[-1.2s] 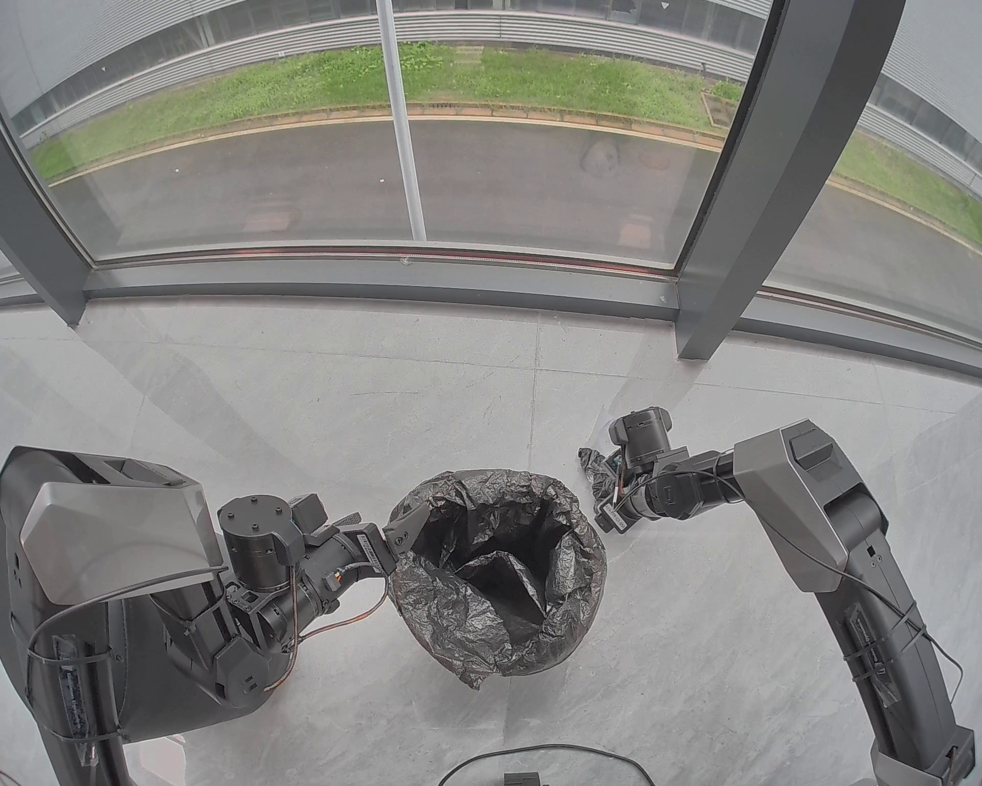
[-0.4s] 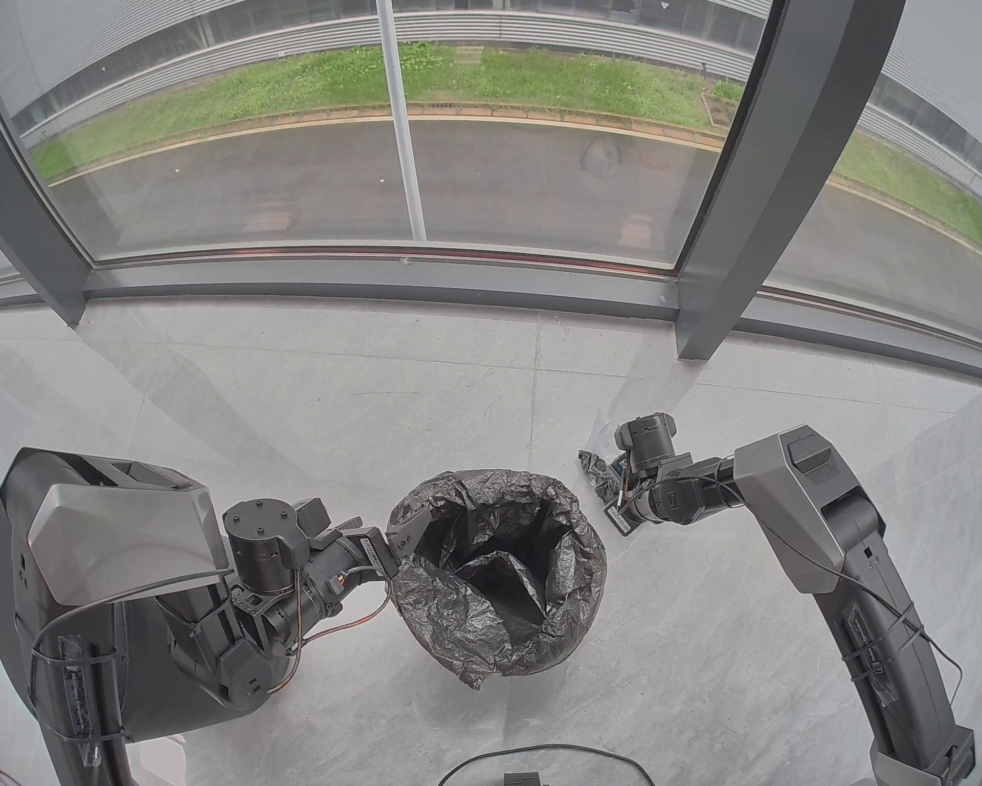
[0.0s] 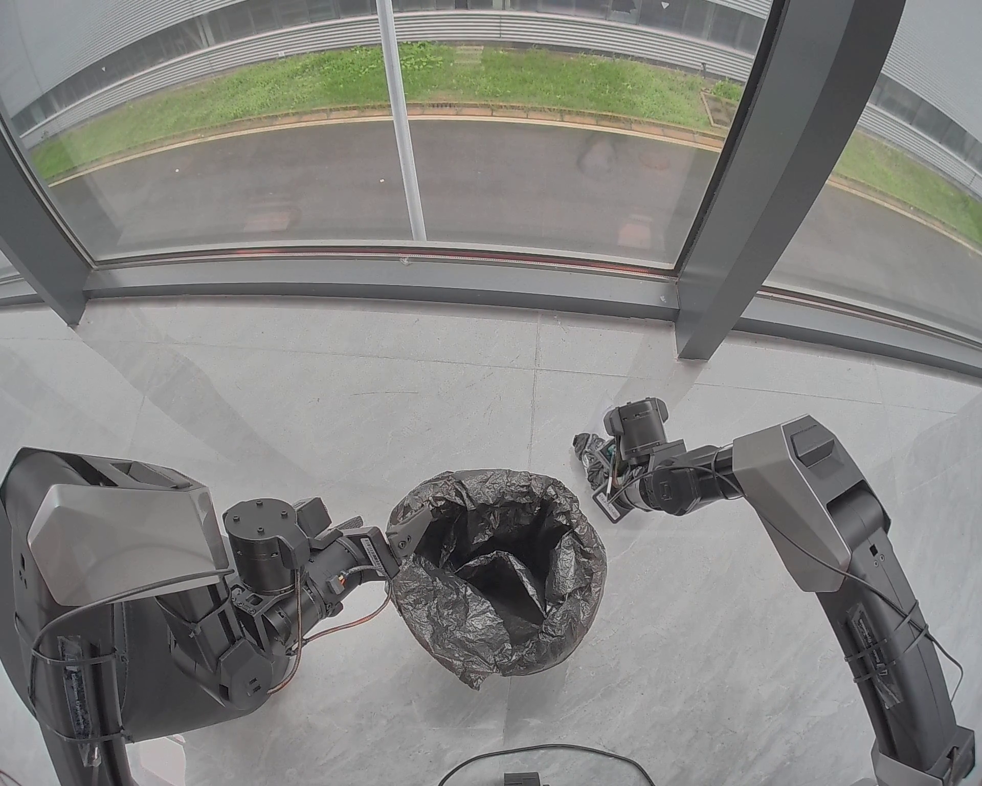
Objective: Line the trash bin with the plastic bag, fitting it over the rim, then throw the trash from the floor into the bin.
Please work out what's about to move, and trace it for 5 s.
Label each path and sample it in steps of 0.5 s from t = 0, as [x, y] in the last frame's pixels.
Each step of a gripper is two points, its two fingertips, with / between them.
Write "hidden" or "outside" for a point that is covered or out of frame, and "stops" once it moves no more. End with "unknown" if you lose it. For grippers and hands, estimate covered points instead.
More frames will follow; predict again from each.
crumpled black plastic trash bundle: [614, 467] [633, 487] [647, 538] [578, 571] [527, 592] [499, 592] [492, 590] [491, 591] [489, 591] [489, 586] [485, 584]
robot's left gripper: [365, 523]/[428, 515] [366, 524]/[430, 516] [370, 526]/[434, 519] [372, 528]/[436, 521] [373, 530]/[437, 524] [375, 532]/[439, 526] stops
robot's right gripper: [616, 484]/[619, 482] [611, 440]/[613, 437] [663, 561]/[667, 558] [595, 590]/[601, 590] [513, 585]/[518, 586] [469, 587]/[553, 600] [482, 606]/[568, 604] [454, 622]/[525, 602] [460, 622]/[523, 594] [468, 620]/[530, 593] [458, 576]/[526, 545]

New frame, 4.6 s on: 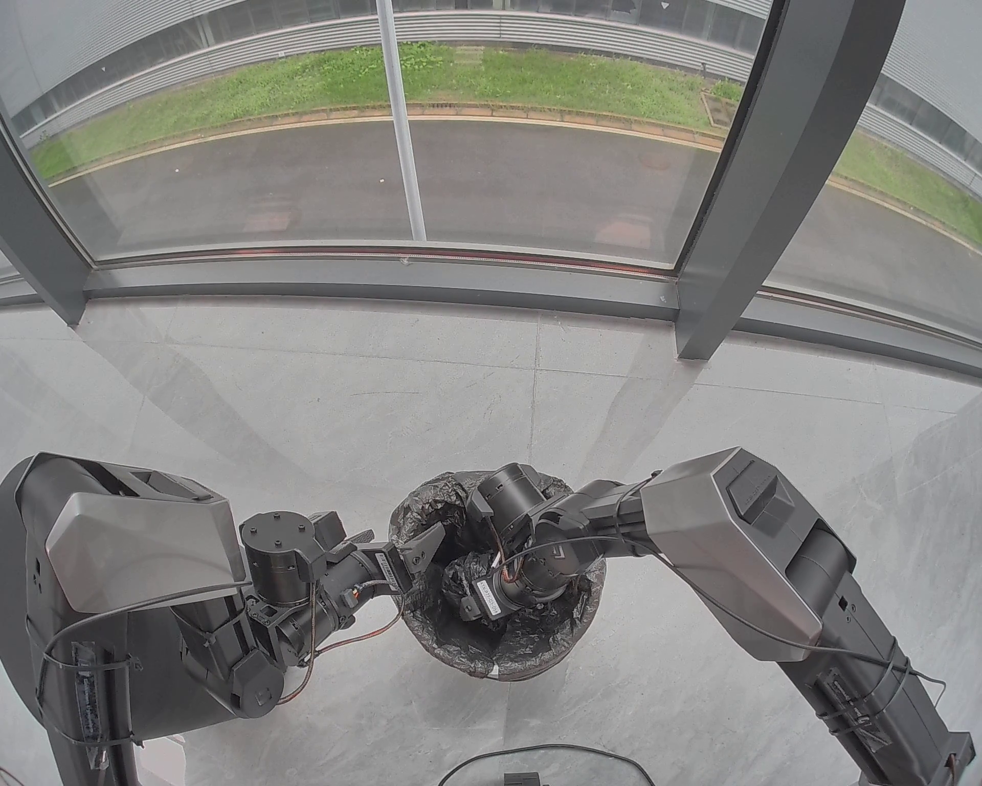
robot's left gripper: [376, 536]/[441, 531] [376, 536]/[441, 531] [375, 534]/[441, 528] [333, 471]/[411, 482] [224, 526]/[306, 560] [91, 646]/[159, 685] [35, 660]/[92, 680] [44, 667]/[113, 702] [48, 672]/[117, 706] [44, 671]/[110, 700] [44, 671]/[110, 700]
robot's right gripper: [468, 614]/[531, 587] [461, 568]/[532, 537] [595, 610]/[673, 568] [825, 491]/[889, 493] [937, 497]/[977, 505] [960, 639]/outside [935, 646]/outside [922, 663]/[976, 622] stops

